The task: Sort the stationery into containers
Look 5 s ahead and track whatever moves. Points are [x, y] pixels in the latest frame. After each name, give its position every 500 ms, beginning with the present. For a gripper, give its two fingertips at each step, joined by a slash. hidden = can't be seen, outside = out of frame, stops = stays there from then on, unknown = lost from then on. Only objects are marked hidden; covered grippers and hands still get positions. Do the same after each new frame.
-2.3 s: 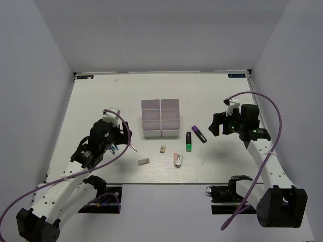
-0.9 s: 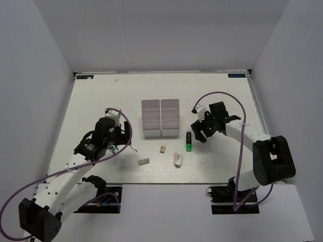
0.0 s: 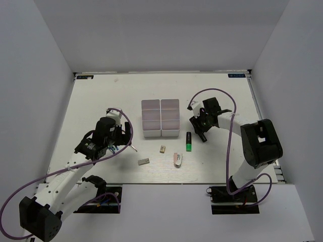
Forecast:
purple-capped black highlighter: [199, 134] [200, 133] [201, 131] [186, 114] [168, 99] [165, 101] [167, 101] [170, 104] [172, 106] stops
robot's left gripper: [115, 134]/[131, 136] [116, 134]/[130, 136] [117, 134]/[130, 136] [118, 134]/[132, 135] [120, 135]/[133, 137] [120, 135]/[133, 137] [120, 135]/[133, 138] [120, 135]/[133, 138] [127, 137]/[128, 137] [125, 142]/[136, 144] [123, 142]/[135, 145]
robot's right gripper: [196, 132]/[200, 128] [196, 131]/[199, 129] [197, 131]/[200, 128] [179, 100]/[182, 97] [163, 99]/[165, 96] [161, 103]/[161, 100] [163, 100]/[164, 96] [163, 102]/[165, 95] [176, 92]/[176, 92] [194, 146]/[197, 145] [187, 144]/[194, 142]

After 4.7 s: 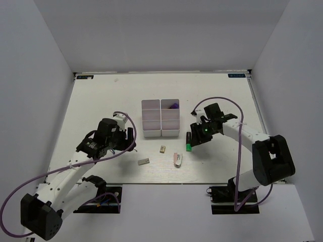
green-capped black highlighter: [189, 142] [189, 142] [189, 141] [193, 139] [194, 129] [170, 96] [161, 101] [165, 99] [167, 100] stops
robot's right gripper: [191, 145]/[195, 144] [186, 142]/[194, 140] [188, 139]/[194, 137] [189, 138]/[193, 138] [192, 127]/[195, 125] [165, 92]/[167, 89] [156, 102]/[157, 98] [161, 100]/[162, 96] [163, 100]/[163, 96] [164, 102]/[164, 99] [164, 103]/[164, 99]

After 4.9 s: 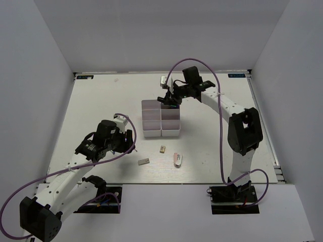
dark blue pen: hidden hidden hidden hidden [113, 141] [113, 141] [113, 141] [113, 141] [118, 133] [147, 107] hidden
robot's left gripper: [125, 144]/[135, 146] [125, 144]/[135, 146] [125, 144]/[135, 146] [128, 145]/[133, 146] [113, 142]/[119, 141] [109, 132]/[112, 130] [108, 135]/[111, 133] [108, 135]/[110, 134] [110, 128]/[110, 128] [151, 97]/[151, 97] [165, 85]/[165, 85]
robot's right gripper: [164, 103]/[164, 99] [164, 104]/[164, 101] [163, 108]/[164, 99] [166, 97]/[166, 97] [192, 122]/[192, 121] [198, 138]/[199, 138] [199, 137]/[199, 136] [199, 136]/[200, 136] [198, 137]/[201, 135] [199, 138]/[199, 138] [199, 138]/[199, 138]

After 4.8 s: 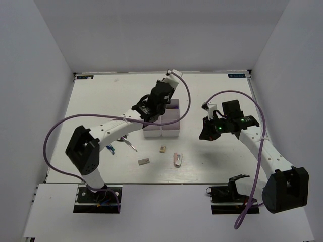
blue-capped pen: [106, 142] [106, 142] [106, 142] [106, 142] [106, 142] [106, 142] [106, 142] [106, 142] [106, 142] [116, 130] [134, 111]
robot's left gripper: [164, 87]/[164, 87] [159, 90]/[159, 90] [156, 94]/[157, 94] [151, 94]/[158, 97] [105, 106]/[109, 104] [106, 134]/[107, 133] [105, 138]/[107, 136] [104, 139]/[106, 138] [104, 140]/[106, 139] [108, 134]/[108, 134] [146, 100]/[146, 100]

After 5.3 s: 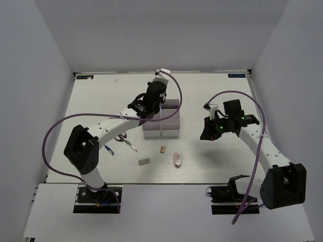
clear pen with blue grip: [105, 146] [105, 146] [105, 146] [105, 146] [105, 146] [105, 146] [105, 146] [105, 146] [108, 143] [129, 127] [160, 115]
robot's left gripper: [156, 89]/[156, 89] [156, 91]/[156, 91] [155, 93]/[155, 93] [151, 96]/[156, 98] [151, 99]/[151, 99] [104, 135]/[108, 132] [107, 150]/[109, 148] [103, 147]/[106, 145] [104, 146]/[104, 146] [128, 114]/[128, 114] [156, 100]/[157, 100]
robot's right gripper: [200, 138]/[200, 138] [200, 138]/[200, 138] [200, 138]/[200, 138] [200, 138]/[200, 138] [200, 138]/[200, 138] [194, 141]/[195, 139] [185, 138]/[185, 138] [186, 139]/[186, 139] [187, 139]/[187, 139] [191, 137]/[191, 137] [193, 134]/[193, 134]

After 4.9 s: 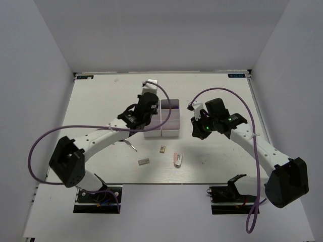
clear pen with blue grip: [159, 112] [160, 123] [160, 124] [160, 125] [155, 119] [154, 118] [154, 118] [154, 118] [154, 118] hidden hidden
robot's left gripper: [151, 102]/[151, 102] [158, 101]/[158, 101] [156, 106]/[156, 106] [153, 107]/[159, 108] [136, 117]/[146, 118] [102, 145]/[113, 144] [100, 147]/[111, 146] [101, 147]/[112, 146] [107, 147]/[118, 147] [110, 148]/[121, 149] [111, 149]/[122, 149]
robot's right gripper: [193, 135]/[193, 135] [193, 134]/[193, 134] [192, 134]/[193, 134] [192, 135]/[193, 134] [180, 153]/[184, 149] [175, 163]/[186, 155] [173, 164]/[181, 158] [177, 160]/[181, 156] [170, 134]/[172, 128] [170, 120]/[170, 114] [172, 118]/[172, 113]

